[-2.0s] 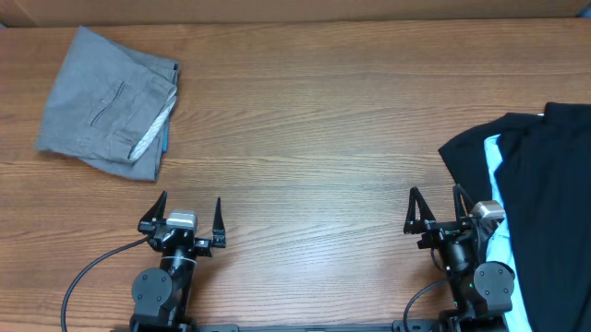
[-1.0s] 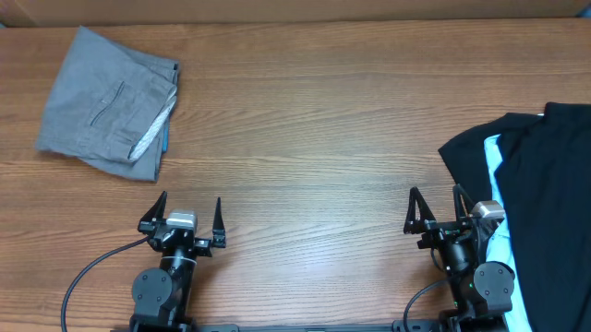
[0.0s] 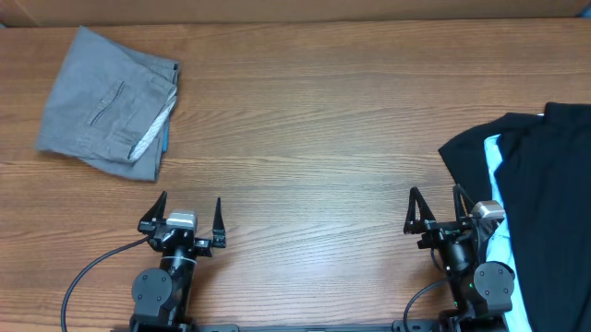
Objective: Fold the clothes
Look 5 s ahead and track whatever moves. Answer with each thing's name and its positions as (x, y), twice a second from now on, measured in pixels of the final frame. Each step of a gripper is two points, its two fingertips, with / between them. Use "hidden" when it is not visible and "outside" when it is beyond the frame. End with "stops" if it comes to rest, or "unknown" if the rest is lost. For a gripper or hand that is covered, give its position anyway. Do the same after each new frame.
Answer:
robot's left gripper: (167, 193)/(218, 198) (167, 193)/(218, 198) (167, 193)/(218, 198) (167, 193)/(218, 198) (167, 193)/(218, 198) (167, 193)/(218, 198) (167, 193)/(218, 198) (167, 193)/(218, 198) (163, 192)/(214, 197) (185, 188)/(233, 201) (180, 174)/(231, 189)
robot's right gripper: (412, 192)/(454, 189) (412, 192)/(454, 189) (412, 192)/(454, 189) (412, 192)/(454, 189) (412, 192)/(454, 189) (412, 192)/(454, 189) (412, 192)/(454, 189) (412, 192)/(454, 189) (410, 193)/(451, 189) (394, 204)/(432, 189) (394, 191)/(433, 185)

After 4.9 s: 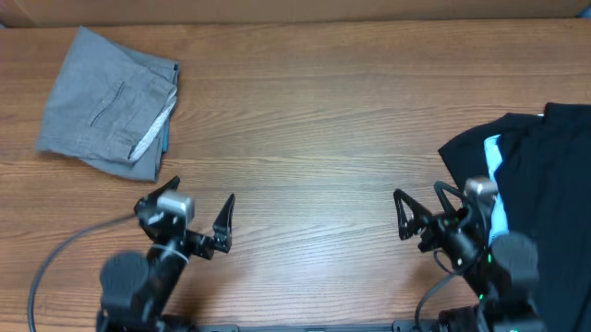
black T-shirt: (552, 212) (552, 212) (552, 212) (552, 212) (552, 212) (552, 212) (553, 212) (556, 209) (528, 204) (414, 202) (374, 207)
robot's left gripper: (179, 179)/(231, 194) (179, 161)/(231, 170) (205, 173)/(249, 178) (206, 149)/(250, 155) (204, 149)/(249, 155) (204, 149)/(249, 156) (204, 149)/(249, 154) (206, 151)/(251, 156) (204, 157)/(249, 161) (100, 103)/(164, 97) (117, 103)/(179, 100)
robot's right gripper: (395, 197)/(434, 187) (389, 171)/(431, 171) (447, 128)/(484, 149) (498, 129)/(526, 157) (502, 139)/(533, 169) (511, 134)/(543, 161) (511, 155)/(519, 162) (542, 125)/(543, 125) (481, 111)/(481, 111) (267, 165)/(281, 155) (306, 134)/(336, 123)

